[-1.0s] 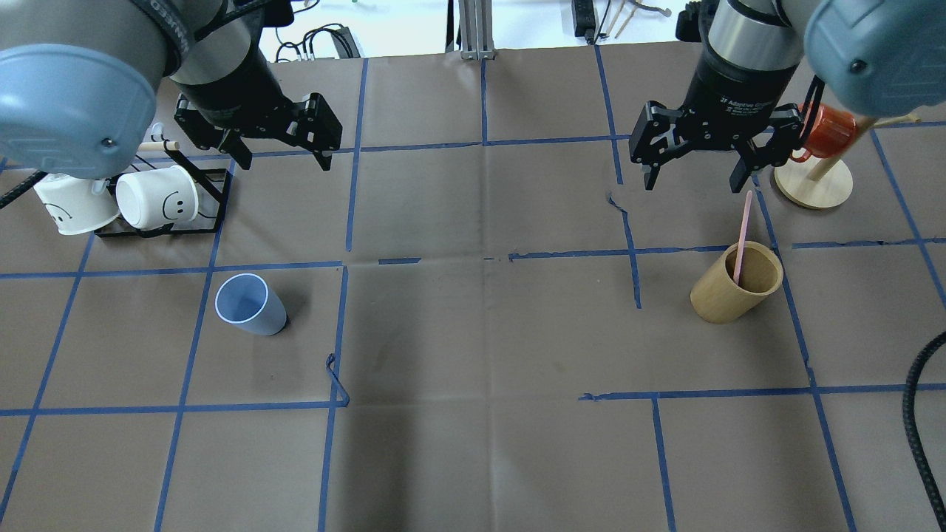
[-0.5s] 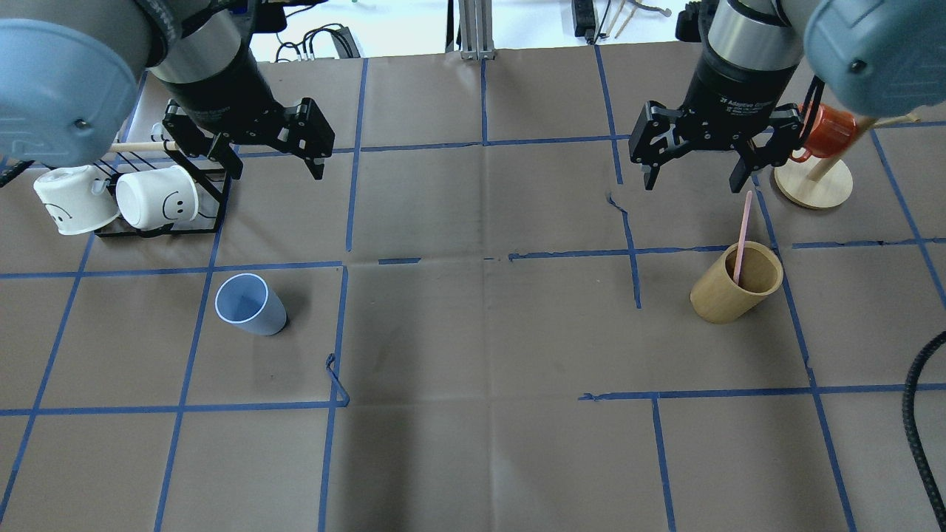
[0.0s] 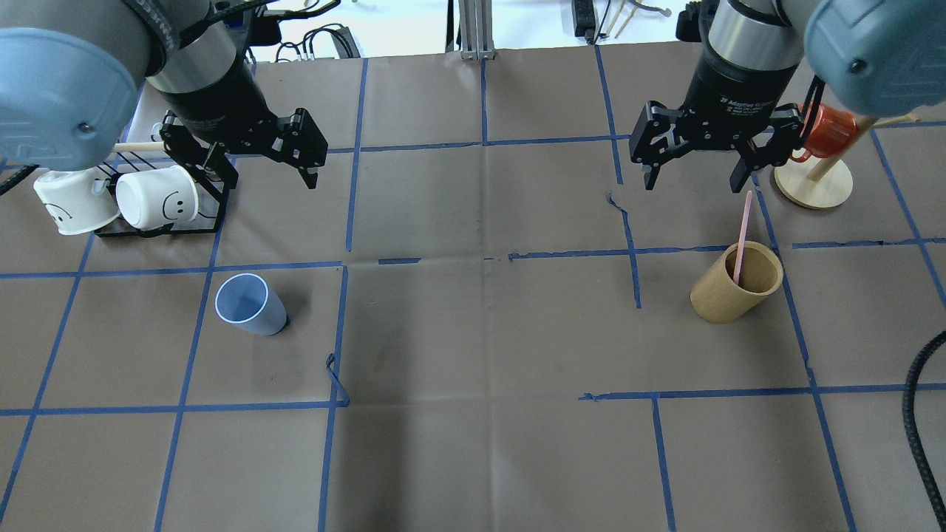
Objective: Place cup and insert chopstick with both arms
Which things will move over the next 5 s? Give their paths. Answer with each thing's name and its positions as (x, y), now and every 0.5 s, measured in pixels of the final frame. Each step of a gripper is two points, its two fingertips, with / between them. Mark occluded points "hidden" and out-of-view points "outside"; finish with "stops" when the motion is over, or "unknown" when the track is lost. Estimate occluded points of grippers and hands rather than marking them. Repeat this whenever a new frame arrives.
light blue cup: (251, 304) (251, 304) (251, 304) (251, 304) (253, 309) (297, 291) (378, 249) (432, 243) (479, 245) (489, 243) (488, 242)
robot's left gripper: (236, 183)/(309, 183) (226, 238)/(291, 233) (248, 289)/(306, 286) (251, 312)/(303, 310) (273, 309)/(287, 308) (286, 281)/(290, 281) (390, 240)/(393, 240) (488, 227)/(492, 226) (499, 238)/(507, 237) (461, 221)/(512, 214) (335, 184)/(406, 177)
robot's right gripper: (651, 184)/(730, 187) (651, 184)/(730, 187) (651, 184)/(730, 187) (651, 184)/(730, 187) (657, 181)/(735, 183) (738, 170)/(812, 167) (737, 209)/(805, 205) (726, 222)/(791, 218) (722, 206)/(780, 202) (727, 208)/(765, 205) (743, 208)/(748, 208)

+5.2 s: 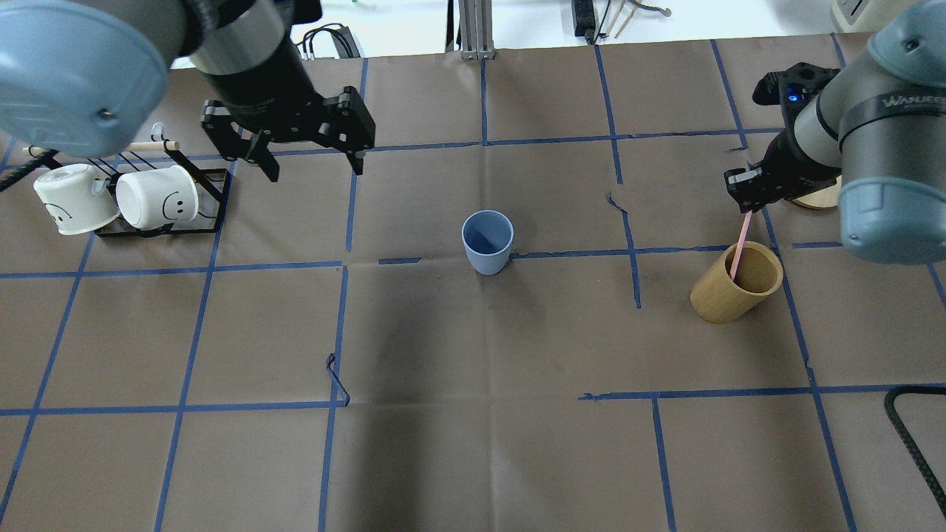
pink chopstick: (739, 250) (755, 225) (733, 179) (598, 147) (493, 151) (484, 187) (492, 196) (501, 206) stops
robot's left gripper: (286, 177)/(362, 170) (222, 201)/(300, 196) (213, 205)/(290, 199) (207, 203)/(285, 196) stops
robot's right gripper: (744, 205)/(749, 205) (766, 159)/(772, 158) (759, 102)/(765, 101) (601, 66)/(607, 66) (493, 83)/(498, 84) (488, 126)/(493, 126) (484, 140)/(503, 141) (488, 108)/(553, 114) (590, 126)/(672, 127) (630, 161)/(713, 165) (649, 153)/(731, 159)

